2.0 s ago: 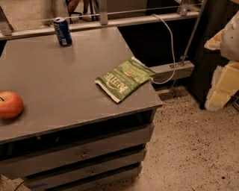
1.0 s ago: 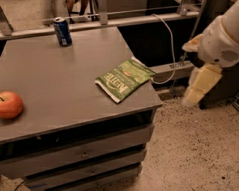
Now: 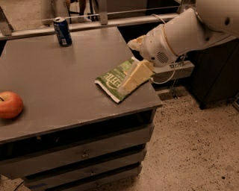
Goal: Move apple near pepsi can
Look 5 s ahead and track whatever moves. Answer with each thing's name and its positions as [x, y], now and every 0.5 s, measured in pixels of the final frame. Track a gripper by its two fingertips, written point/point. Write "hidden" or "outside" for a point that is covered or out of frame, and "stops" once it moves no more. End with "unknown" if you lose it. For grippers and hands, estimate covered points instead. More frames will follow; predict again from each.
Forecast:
red apple: [9, 105] [9, 105] [9, 105] [9, 105] [9, 105] [9, 105] [9, 105] [8, 104] [7, 101] [33, 86] [60, 70]
robot gripper: [121, 92]/[128, 44] [113, 92]/[121, 45] [89, 92]/[97, 48] [62, 95]/[69, 53] [44, 103]/[50, 60] [27, 111]/[32, 68] [17, 118]/[21, 74] [9, 116]/[14, 82] [5, 111]/[9, 88] [32, 95]/[37, 73] [60, 79]/[65, 58]

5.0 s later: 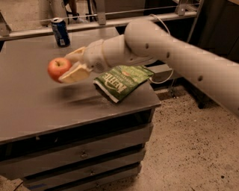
red apple: [60, 70] [72, 57] [83, 44] [90, 33] [89, 28] [82, 22] [77, 23] [77, 30] [77, 36] [76, 38] [77, 39]
robot gripper: [60, 79]/[65, 58] [71, 67]/[76, 45] [83, 54]/[88, 32] [90, 43]/[94, 22] [87, 35]/[91, 18] [81, 29]/[86, 13] [75, 29]/[81, 15] [75, 35]/[81, 21] [74, 41]/[81, 28] [74, 43]/[80, 30] [72, 46]/[82, 30]

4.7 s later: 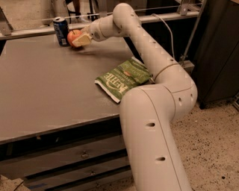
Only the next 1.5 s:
robot gripper: [74, 44]/[80, 31] [72, 47]/[83, 30] [76, 48]/[91, 26] [81, 49]/[98, 24]

